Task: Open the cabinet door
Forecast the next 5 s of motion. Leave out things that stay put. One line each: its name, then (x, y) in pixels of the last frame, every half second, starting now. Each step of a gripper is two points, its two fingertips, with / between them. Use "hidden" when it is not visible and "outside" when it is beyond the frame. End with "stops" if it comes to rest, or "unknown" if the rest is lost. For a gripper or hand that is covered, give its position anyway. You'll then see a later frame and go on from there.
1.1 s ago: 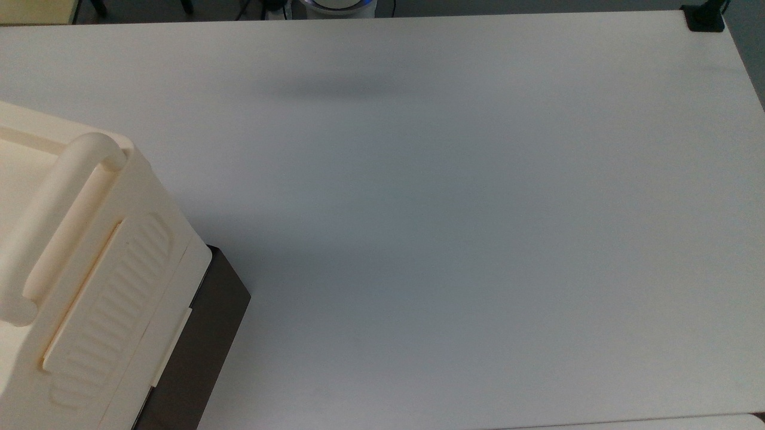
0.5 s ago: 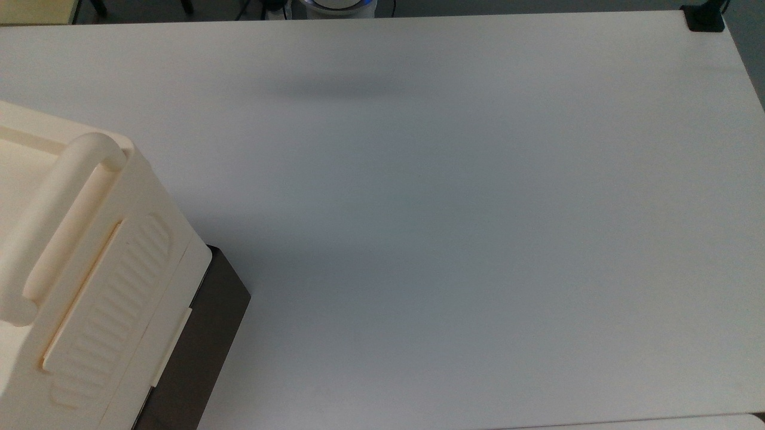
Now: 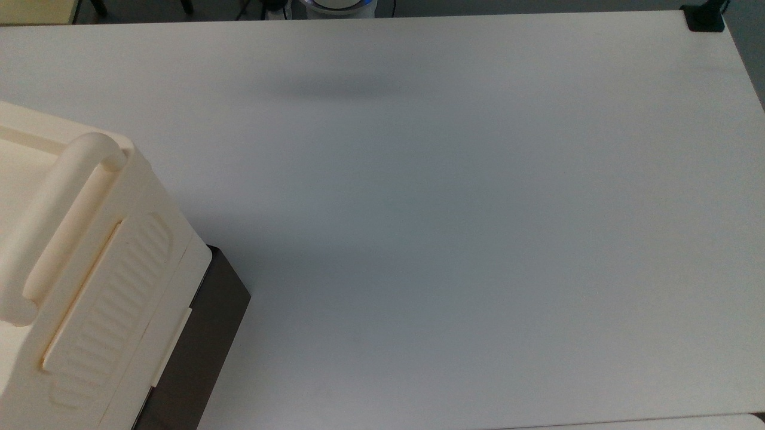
cream plastic cabinet door: hidden hidden hidden hidden hidden hidden hidden hidden (84, 143) (83, 125) (80, 96)
gripper: outside (192, 10)/(263, 11) (185, 59)/(250, 63) (158, 95)/(208, 103) (135, 138)/(182, 148) (119, 168)/(166, 180) (123, 179)/(141, 183) (124, 178)/(136, 181) (139, 153)/(151, 156) (156, 119)/(169, 122) (114, 86)/(172, 92)

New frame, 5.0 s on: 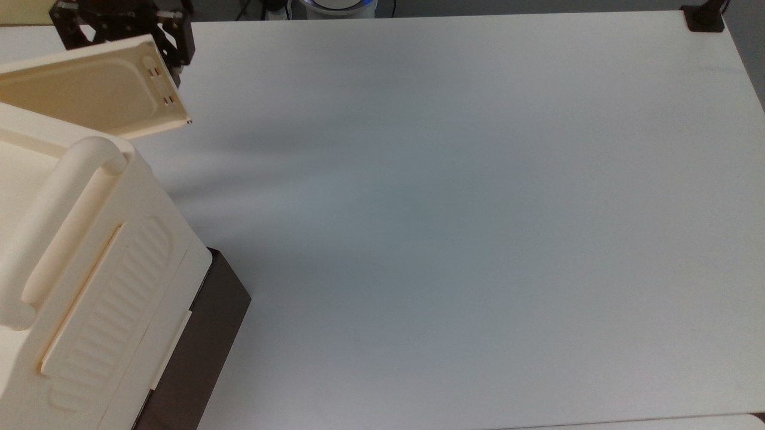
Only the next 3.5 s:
cream plastic cabinet door: (81, 98) (60, 64) (36, 49) (29, 46) stops
gripper: (117, 89)/(173, 94) (75, 35)/(136, 34) outside outside outside outside (220, 31)/(288, 36) unknown

